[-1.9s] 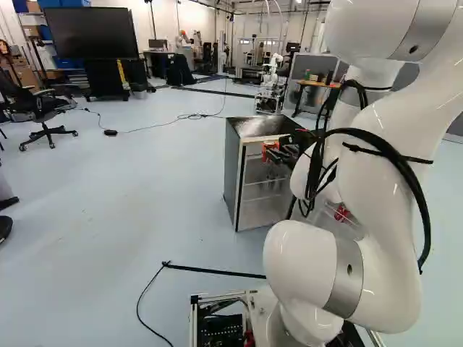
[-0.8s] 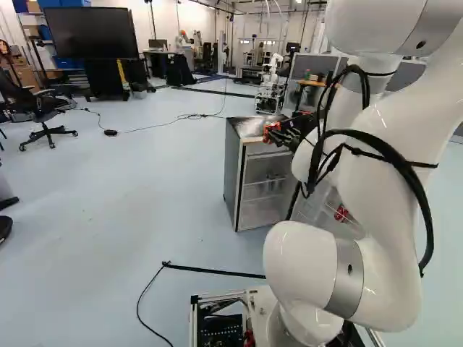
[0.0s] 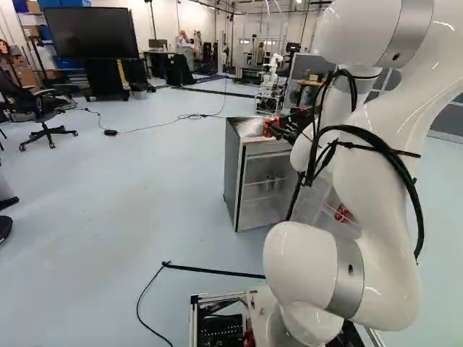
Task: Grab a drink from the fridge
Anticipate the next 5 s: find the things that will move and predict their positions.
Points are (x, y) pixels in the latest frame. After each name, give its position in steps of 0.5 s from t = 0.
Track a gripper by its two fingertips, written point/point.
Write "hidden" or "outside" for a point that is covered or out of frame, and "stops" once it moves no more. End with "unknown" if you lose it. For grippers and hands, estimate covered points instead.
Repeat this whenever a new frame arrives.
robot's right gripper: (264, 120)/(272, 118) (264, 118)/(272, 115) (264, 115)/(271, 113) (263, 117)/(270, 115) (263, 119)/(271, 116) (259, 121)/(279, 113) (263, 117)/(285, 108) (282, 108)/(308, 101) (308, 96)/(337, 94) (332, 95)/(363, 97) (348, 101)/(380, 108)

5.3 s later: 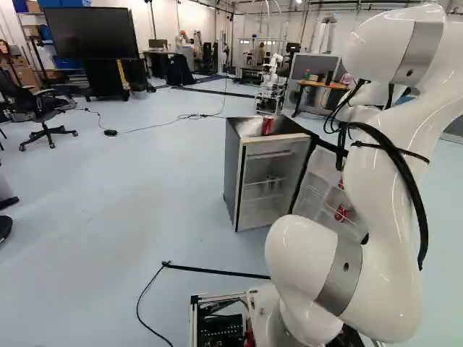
robot's right gripper: (353, 106)/(384, 114) (355, 114)/(385, 122) (351, 121)/(381, 130) (349, 126)/(378, 136) (348, 134)/(376, 144) (349, 144)/(378, 155) (354, 151)/(384, 165) (365, 155)/(395, 170) (371, 163)/(402, 179) (375, 169)/(408, 186) (382, 180)/(421, 196)

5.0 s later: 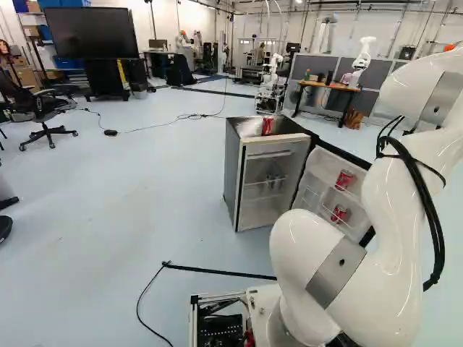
mini fridge door: (340, 202) (335, 203) (331, 205) (326, 207) (324, 207) (321, 208) (315, 209) (306, 209) (296, 210) (288, 209) (282, 207)
robot's right gripper: (382, 180)/(421, 196) (383, 188)/(426, 201) (390, 197)/(437, 204) (388, 198)/(434, 198) (375, 195)/(417, 193) (362, 191)/(402, 188) (350, 190)/(388, 186) (336, 187)/(372, 182) (322, 182)/(355, 177) (308, 178)/(340, 172) (295, 174)/(325, 168)

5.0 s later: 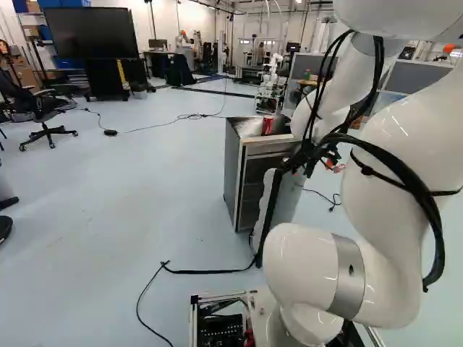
mini fridge door: (282, 207) (279, 202) (276, 198) (276, 194) (275, 192) (275, 191) (275, 191) (274, 189) stops
robot's right gripper: (295, 174)/(325, 168) (282, 171)/(310, 163) (271, 167)/(297, 158) (269, 165)/(295, 156) (268, 166)/(293, 157) (264, 167)/(288, 159) (260, 165)/(284, 157) (258, 160)/(281, 152) (257, 158)/(280, 150) stops

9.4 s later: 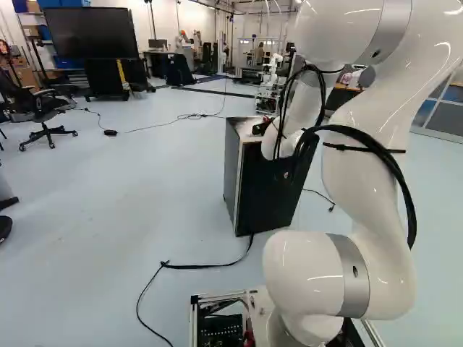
robot's right gripper: (250, 159)/(273, 153) (252, 163)/(275, 157) (253, 162)/(277, 157) (252, 157)/(278, 152) (252, 147)/(278, 143) (255, 139)/(281, 136) (255, 131)/(281, 127) (254, 131)/(278, 128) (254, 129)/(278, 127) (254, 125)/(276, 124) (260, 124)/(268, 124)

